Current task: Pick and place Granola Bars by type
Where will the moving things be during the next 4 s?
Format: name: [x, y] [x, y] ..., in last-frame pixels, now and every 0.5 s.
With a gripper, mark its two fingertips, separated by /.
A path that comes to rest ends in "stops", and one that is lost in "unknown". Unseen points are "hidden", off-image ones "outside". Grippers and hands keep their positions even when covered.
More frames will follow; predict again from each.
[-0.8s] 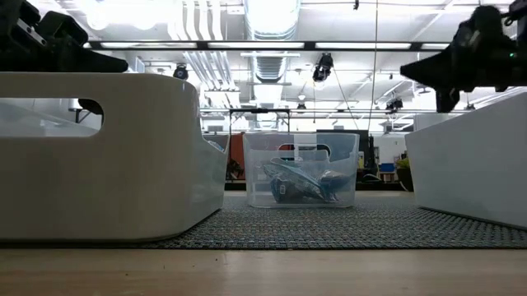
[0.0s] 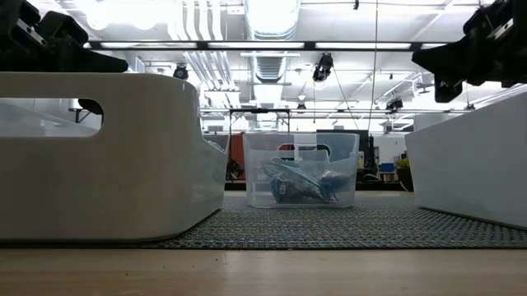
robot's right gripper: [413, 58]/[413, 58] [418, 62]/[418, 62] [420, 71]/[420, 71] stops

